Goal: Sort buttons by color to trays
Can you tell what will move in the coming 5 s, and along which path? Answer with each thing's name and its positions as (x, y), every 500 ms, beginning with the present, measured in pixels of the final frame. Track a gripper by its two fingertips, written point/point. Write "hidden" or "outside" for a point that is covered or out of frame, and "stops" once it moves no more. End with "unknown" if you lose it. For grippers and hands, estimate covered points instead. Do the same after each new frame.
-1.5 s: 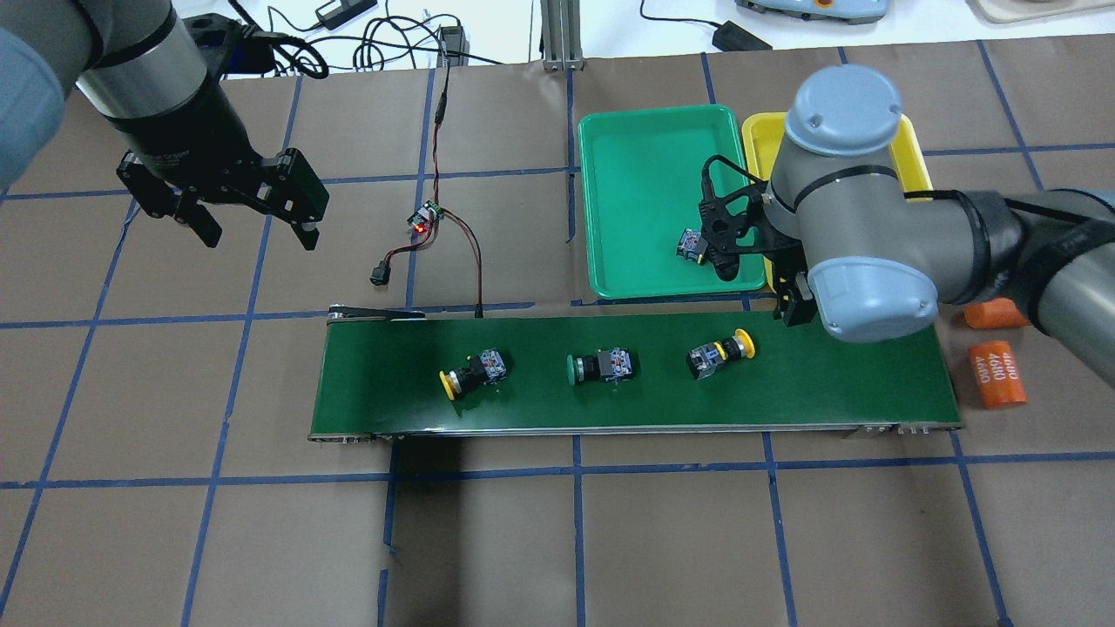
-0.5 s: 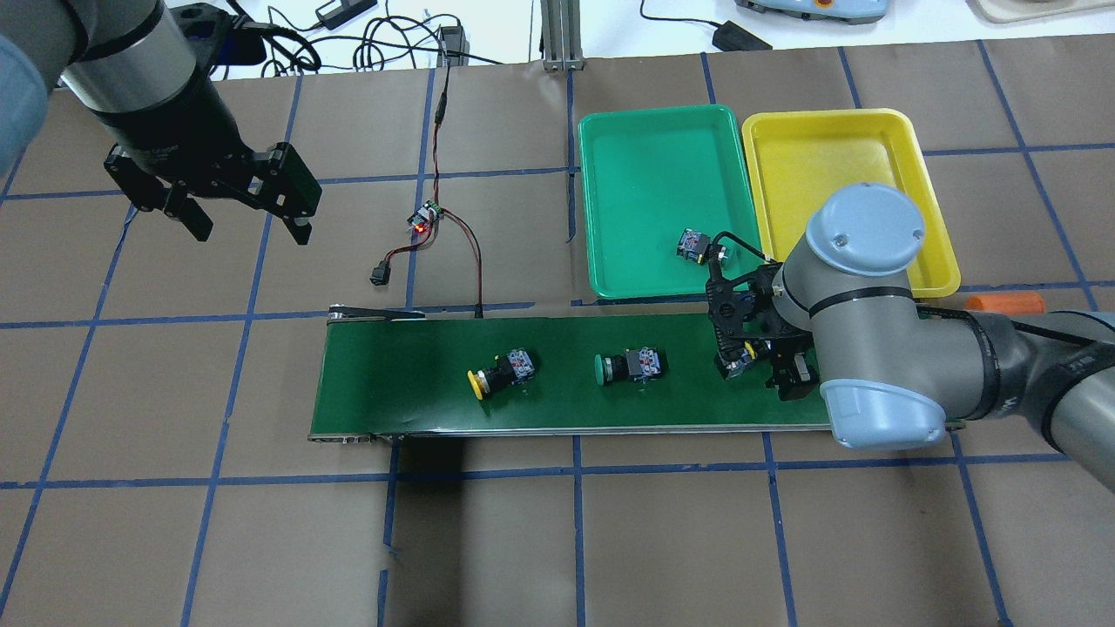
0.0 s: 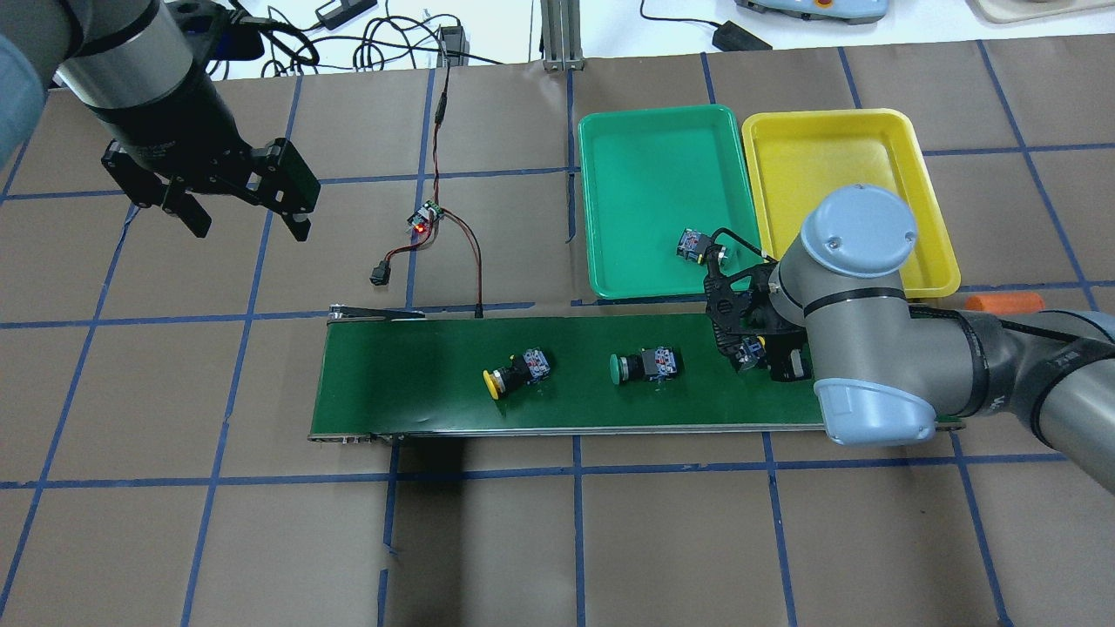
yellow push button: (763, 350) (789, 307) (815, 263) (834, 232) (833, 235) hidden hidden hidden hidden hidden hidden
green push button: (645, 366) (657, 365) (670, 364) (683, 364) (696, 364) (712, 364) (724, 364) (738, 364) (750, 370) (754, 359) (729, 267)
yellow push button: (517, 373) (530, 372) (543, 371) (556, 371) (568, 371) (585, 371) (596, 371) (612, 371) (626, 371) (634, 371) (649, 369)
robot's right gripper: (767, 361)/(757, 321) (768, 320)/(763, 297) (816, 250)/(813, 229) (845, 241)/(841, 211) (843, 253)/(833, 194) (813, 336)/(800, 269) (788, 381)/(775, 313) (770, 399)/(756, 333) (767, 395)/(758, 356) (767, 333)/(762, 305) (694, 227)/(688, 200)

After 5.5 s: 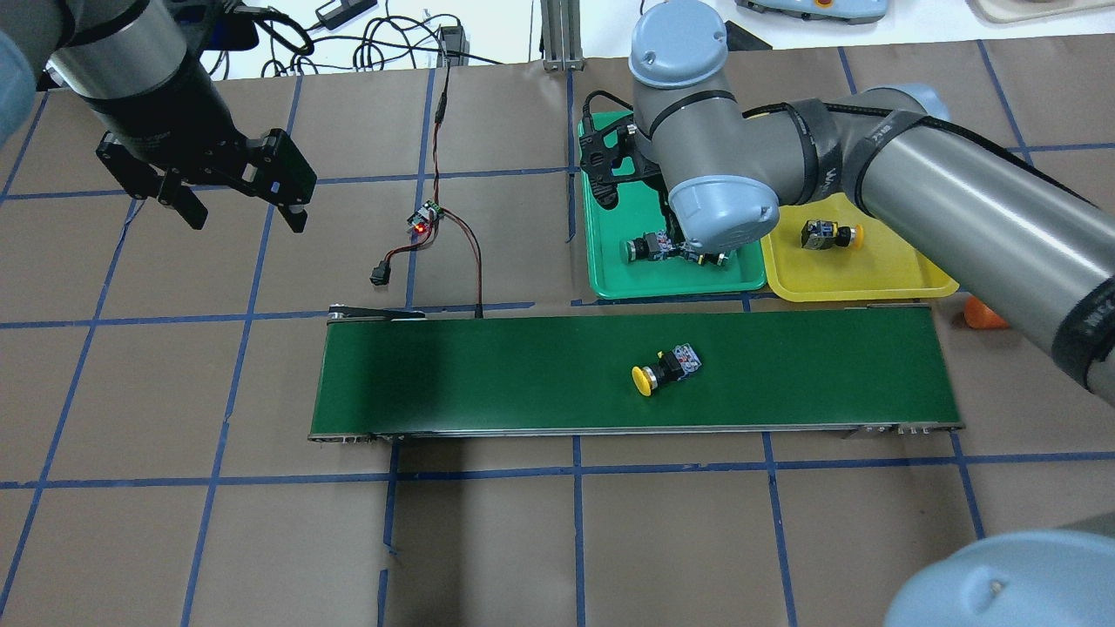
yellow push button: (667, 369) (679, 369) (691, 369) (704, 369) (717, 368) (731, 367) (742, 367) (753, 358) (763, 316) (802, 234) (844, 200)
robot's right gripper: (677, 230)/(664, 185) (717, 246)/(703, 187) (808, 300)/(792, 237) (830, 360)/(816, 294) (819, 379)/(805, 313) (793, 384)/(772, 320) (784, 389)/(762, 326) (778, 382)/(761, 337) (777, 332)/(768, 303) (812, 222)/(806, 196) (858, 210)/(854, 183)

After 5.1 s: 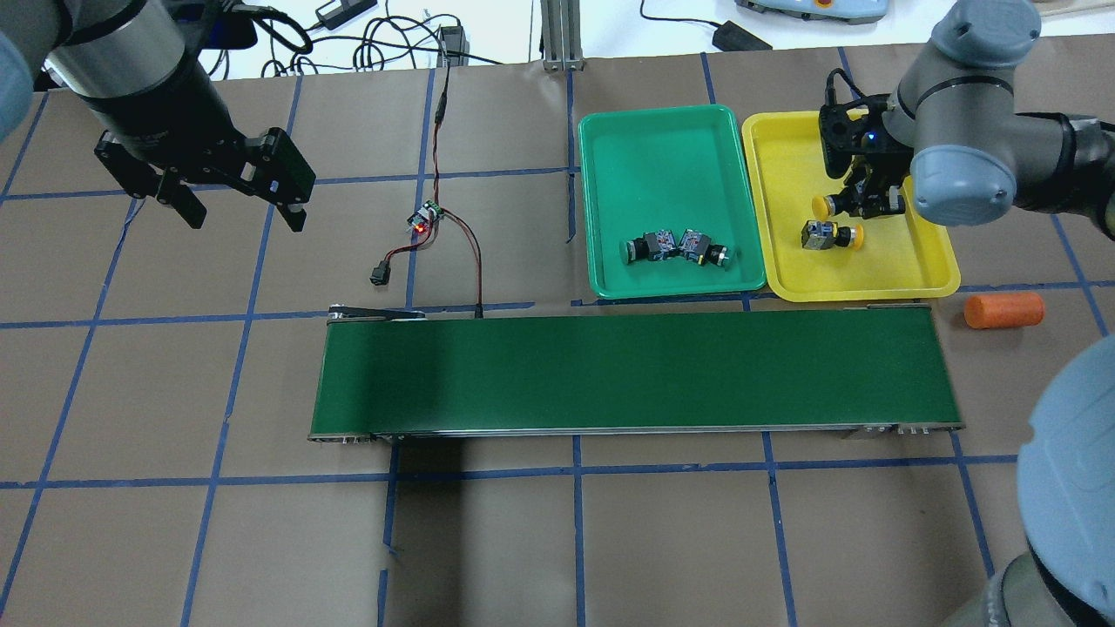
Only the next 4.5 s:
yellow push button: (845, 200) (826, 188) hidden hidden (826, 188) stops
robot's right gripper: (859, 211)/(854, 183) (866, 236)/(856, 178) (820, 294)/(817, 227) (769, 295)/(793, 229) (741, 247)/(816, 210) (749, 213)/(844, 201) (751, 208)/(851, 206) stops

